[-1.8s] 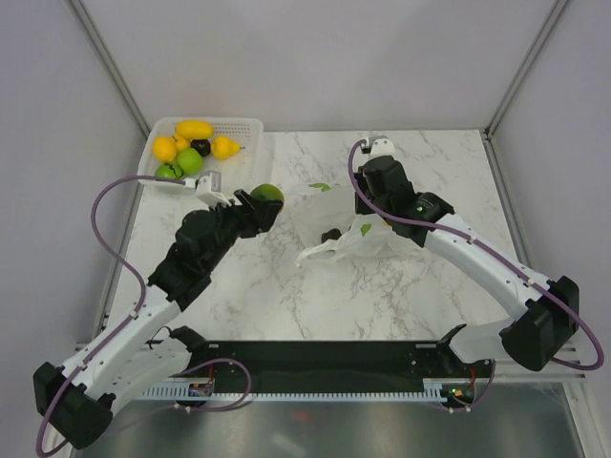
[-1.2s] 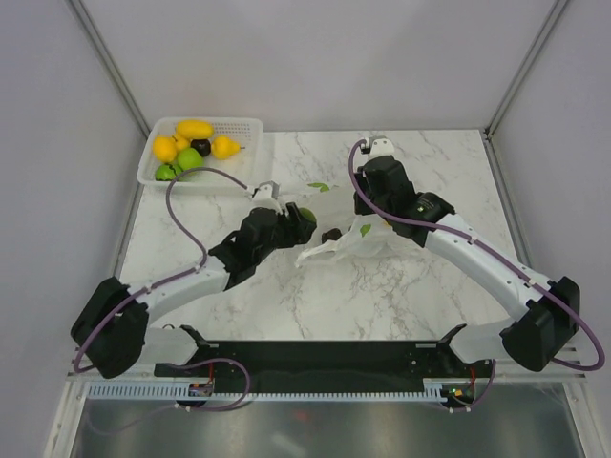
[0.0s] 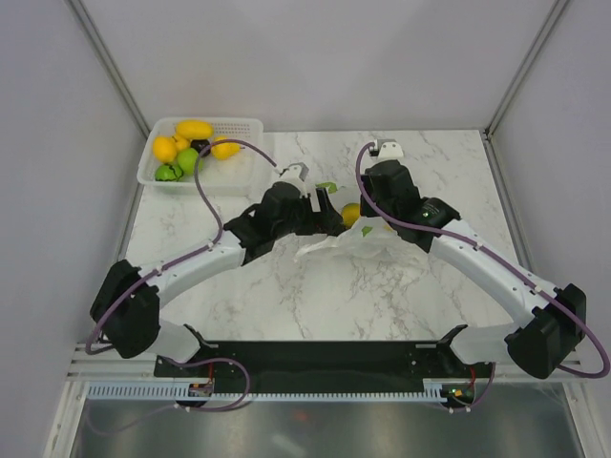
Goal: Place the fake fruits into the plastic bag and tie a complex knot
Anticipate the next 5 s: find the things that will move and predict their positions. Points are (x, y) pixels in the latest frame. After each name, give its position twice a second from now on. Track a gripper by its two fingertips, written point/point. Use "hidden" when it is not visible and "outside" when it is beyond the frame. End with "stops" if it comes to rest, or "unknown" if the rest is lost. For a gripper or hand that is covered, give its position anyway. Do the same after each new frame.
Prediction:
white plastic bag with lemon print: (351, 225) (350, 226) (349, 227) (349, 227) (349, 227) (349, 227) (349, 227) (349, 228) (350, 228) (361, 230) (370, 231)
green apple: (190, 160) (190, 160) (190, 160) (189, 162) (189, 163) (199, 150) (247, 160) (294, 188) (321, 216) hidden hidden
dark red plum: (200, 147) (200, 147) (200, 147) (201, 148) (201, 149) (213, 150) hidden hidden (216, 162) stops
yellow pear: (225, 148) (225, 148) (225, 148) (223, 149) (223, 150) (232, 157) hidden hidden (235, 168) stops
yellow mango: (194, 129) (194, 129) (194, 129) (194, 129) (194, 129) (198, 131) (206, 142) (210, 149) stops
robot's left gripper: (312, 218)/(339, 216) (210, 165)/(231, 146) (180, 139)/(204, 122) (182, 176)/(207, 166) (178, 163)/(196, 157) (189, 157)/(207, 148) (220, 158)/(239, 148) (278, 193)/(297, 195) (308, 219)/(327, 222) (350, 226)/(371, 232) (338, 221)/(365, 228)
robot's right gripper: (363, 197)/(363, 197) (361, 198)/(361, 198) (356, 201)/(356, 201) (355, 204)/(355, 204) (355, 203)/(355, 203) (356, 202)/(356, 202) (356, 202)/(356, 202) (350, 203)/(350, 203) (352, 203)/(352, 203) (371, 194)/(371, 194) (378, 191)/(378, 191)

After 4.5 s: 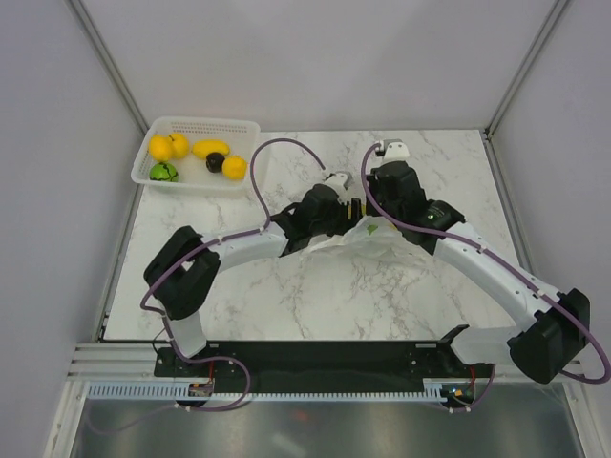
robot's left gripper: (348, 224)/(367, 229) (339, 222)/(367, 229) (263, 186)/(293, 182) (208, 130)/(235, 116) (198, 164)/(224, 155) (203, 173)/(219, 166) (188, 137)/(205, 127) (269, 166)/(289, 165) (314, 208)/(331, 209) (355, 248)/(375, 252) (335, 245)/(362, 252)
robot's right gripper: (369, 195)/(369, 195) (378, 191)/(378, 191) (375, 196)/(375, 196) (371, 200)/(371, 200) (369, 203)/(369, 203) (369, 205)/(369, 205) (368, 205)/(368, 205) (361, 204)/(361, 204) (359, 204)/(359, 204) (364, 200)/(364, 200) (366, 199)/(366, 199)

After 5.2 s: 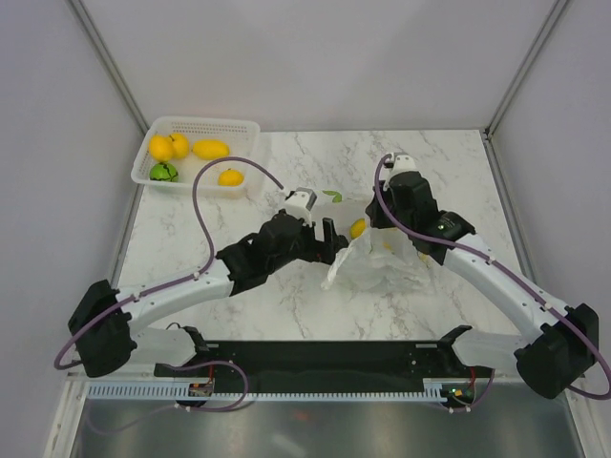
white plastic bag with lemon print: (368, 243) (364, 246) (364, 246) (357, 242) (339, 234) (334, 235) (339, 236) (341, 236) (343, 236) (350, 235) (369, 231)
green-orange citrus fruit: (360, 229) (361, 231) (361, 231) hidden (332, 221) (332, 230) hidden hidden hidden hidden hidden
dark brown fruit: (340, 243) (338, 246) (338, 246) hidden (325, 253) (328, 251) (328, 252) (329, 251) (329, 250) (329, 250) hidden
robot's left gripper: (314, 235)/(343, 243) (268, 210)/(300, 215) (273, 200)/(304, 203) (283, 202)/(283, 202) (266, 235)/(266, 235) (262, 252)/(262, 252) (266, 239)/(266, 239) (266, 239)/(266, 239) (265, 239)/(265, 239) (265, 238)/(265, 238) (234, 155)/(234, 155)
robot's right gripper: (368, 210)/(368, 210) (369, 215)/(369, 215) (369, 217)/(369, 217) (356, 200)/(356, 200) (310, 184)/(331, 177) (331, 244)/(354, 229) (345, 276)/(364, 268) (359, 287)/(382, 278) (354, 299)/(370, 289) (363, 280)/(363, 280) (409, 159)/(409, 159)

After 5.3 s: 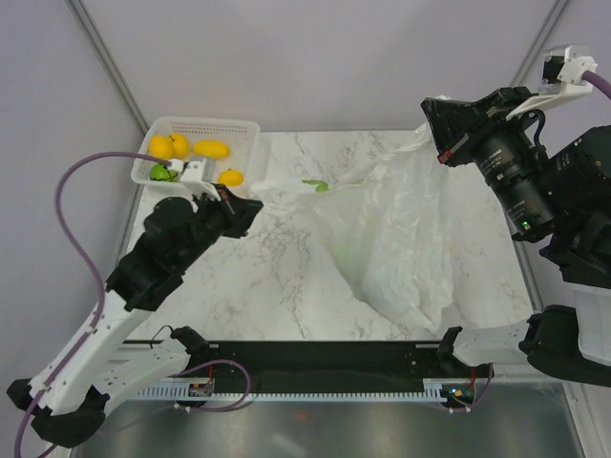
white plastic bag with lemon print: (382, 229) (275, 190) (326, 224) (335, 236) (319, 226) (309, 229) (305, 227) (309, 228) (313, 238) stops
green apple: hidden hidden hidden (315, 241) (298, 238) (286, 244) hidden hidden (313, 253) stops
dark red plum: hidden (218, 178) hidden hidden (326, 236) hidden hidden hidden (325, 228) stops
dark brown fruit: hidden hidden hidden (313, 226) hidden (275, 240) hidden hidden hidden hidden hidden
robot's left gripper: (260, 201)/(260, 201) (187, 140)/(187, 140) (243, 167)/(243, 167) (255, 190)/(255, 190) (246, 172)/(246, 172) (237, 179)/(237, 179) (238, 179)/(239, 179) (227, 169)/(228, 169) (229, 179)/(253, 180) (227, 207)/(258, 218) (256, 243)/(276, 267)
robot's right gripper: (425, 97)/(425, 97) (371, 183)/(371, 183) (379, 162)/(379, 162) (381, 176)/(381, 176) (384, 160)/(384, 160) (365, 168)/(365, 168) (342, 155)/(342, 155) (340, 152)/(342, 152) (348, 185)/(357, 184) (346, 205)/(358, 201) (357, 206)/(357, 206)

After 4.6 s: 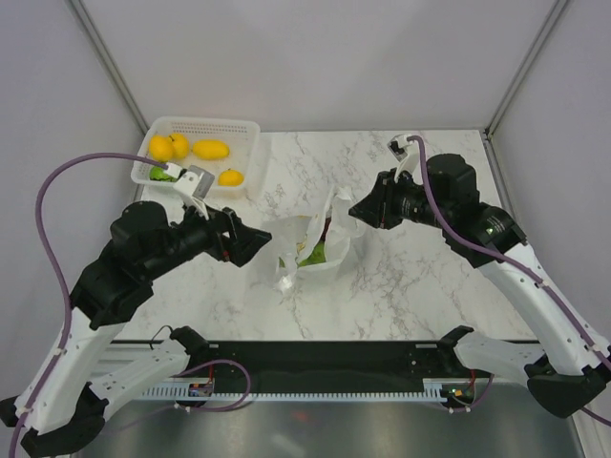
white plastic bag with lemon print: (314, 239) (313, 237) (311, 236) (312, 235) (315, 233) (306, 226) (305, 230) (305, 233) (303, 232) (303, 231) (306, 227)
green apple: (312, 255) (313, 251) (314, 248) (311, 248) (297, 248) hidden hidden hidden hidden hidden hidden
robot's left gripper: (242, 219)/(270, 233) (257, 245)/(275, 272) (265, 247)/(282, 274) (283, 246)/(300, 273) (288, 227)/(288, 227) (257, 178)/(257, 178) (253, 174)/(253, 174) (252, 182)/(252, 182) (249, 186)/(249, 186) (247, 185)/(247, 185) (235, 158)/(235, 158)
robot's right gripper: (350, 210)/(354, 208) (356, 202)/(356, 202) (352, 192)/(352, 192) (351, 189)/(351, 189) (357, 187)/(357, 187) (358, 189)/(367, 188) (344, 211)/(365, 205) (347, 224)/(366, 209) (346, 227)/(360, 209) (338, 218)/(342, 212) (370, 161)/(370, 161)

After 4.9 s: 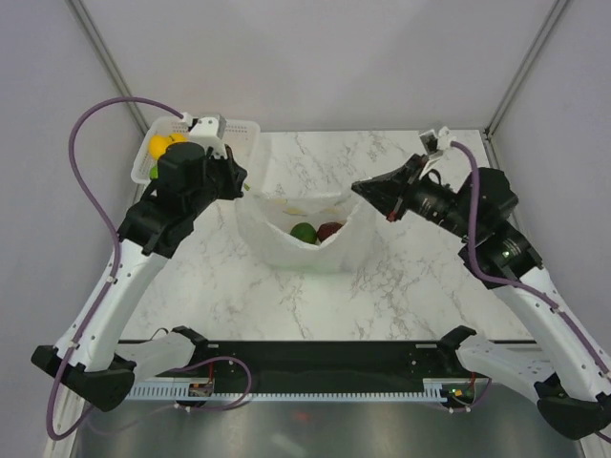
white plastic bag with lemon print: (305, 231) (307, 221) (297, 228) (295, 233) (308, 238) (322, 243) (330, 246) (333, 247) (339, 250) stops
green-orange citrus fruit: (304, 235) hidden hidden hidden hidden hidden (320, 250) (320, 250) hidden hidden hidden
dark red plum: (330, 233) hidden hidden hidden hidden hidden (346, 244) (346, 244) hidden hidden hidden
robot's left gripper: (244, 171)/(244, 171) (212, 146)/(212, 146) (223, 172)/(223, 172) (196, 145)/(234, 150) (289, 138)/(312, 166) (352, 167)/(360, 202) (374, 168)/(374, 204) (390, 210)/(385, 244) (371, 227)/(374, 256) (364, 242)/(364, 242) (364, 244)/(364, 244)
robot's right gripper: (354, 184)/(354, 184) (386, 154)/(386, 154) (367, 194)/(367, 194) (361, 180)/(361, 180) (362, 175)/(362, 175) (375, 180)/(375, 180) (378, 186)/(378, 186) (378, 186)/(378, 186) (391, 184)/(391, 184) (383, 196)/(414, 186) (390, 234)/(419, 221)

